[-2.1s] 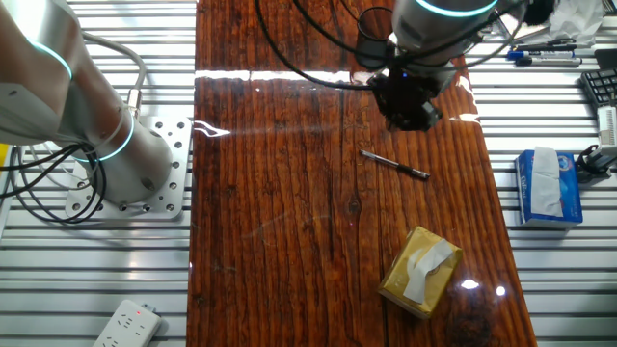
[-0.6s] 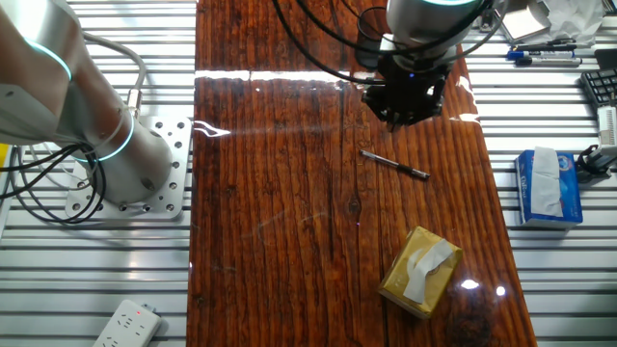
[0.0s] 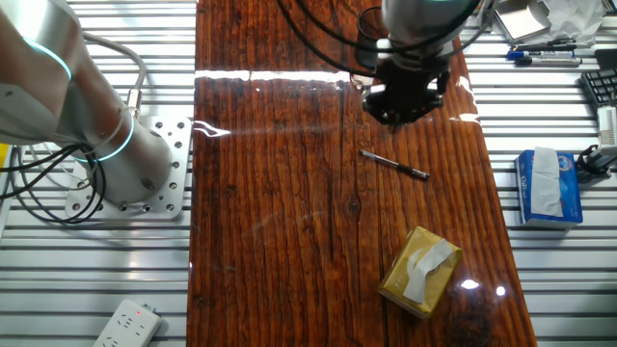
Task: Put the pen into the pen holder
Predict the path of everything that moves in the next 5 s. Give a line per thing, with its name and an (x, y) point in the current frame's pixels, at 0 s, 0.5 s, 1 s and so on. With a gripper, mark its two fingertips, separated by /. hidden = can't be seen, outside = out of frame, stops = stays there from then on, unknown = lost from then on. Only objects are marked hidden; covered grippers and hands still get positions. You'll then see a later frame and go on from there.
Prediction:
gripper: (395, 133)/(395, 133) (413, 145)/(413, 145) (421, 154)/(421, 154) (423, 159)/(423, 159) stops

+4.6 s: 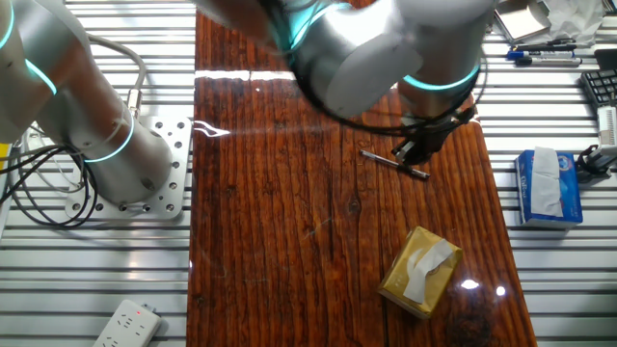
gripper: (422, 163)/(422, 163) (421, 162)/(421, 162) (421, 161)/(421, 161) (421, 162)/(421, 162) (421, 162)/(421, 162) (421, 162)/(423, 160) (420, 166)/(425, 159) (422, 170)/(427, 163) (423, 176)/(430, 165) (422, 179)/(430, 165) (423, 174)/(427, 166)

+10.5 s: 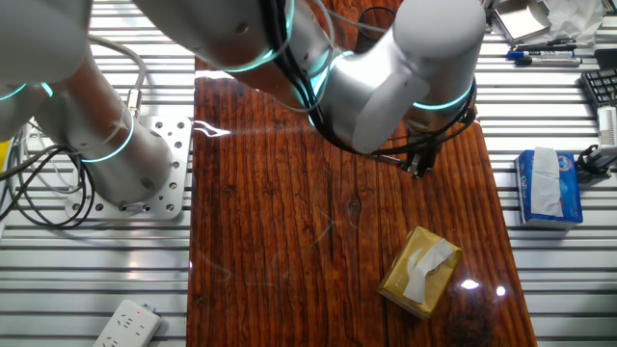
black and silver pen: (396, 162) (398, 158) (399, 157) (399, 157) (402, 148) (406, 135) (409, 126) (411, 119) (413, 114) (415, 101) (416, 89)
gripper: (421, 172)/(425, 164) (420, 173)/(424, 164) (422, 169)/(423, 167) (422, 169)/(423, 166) (422, 164)/(423, 162) (427, 155)/(428, 152) (431, 145)/(433, 143) (431, 141)/(433, 139) (430, 135)/(432, 133) (429, 121)/(432, 120) (429, 113)/(432, 112)

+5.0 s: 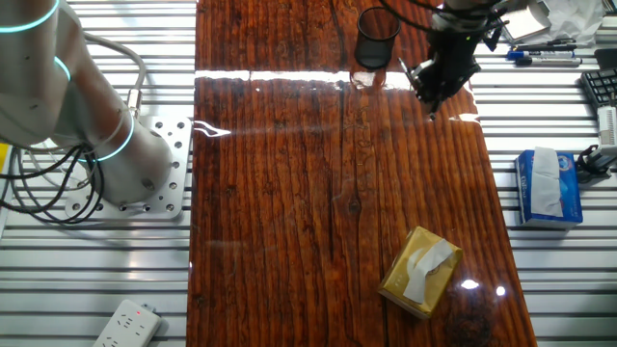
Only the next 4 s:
black and silver pen: (416, 89) (417, 86) (418, 83) (423, 78) stops
gripper: (429, 113)/(432, 112) (429, 111)/(432, 110) (429, 108)/(433, 107) (433, 101)/(437, 101) stops

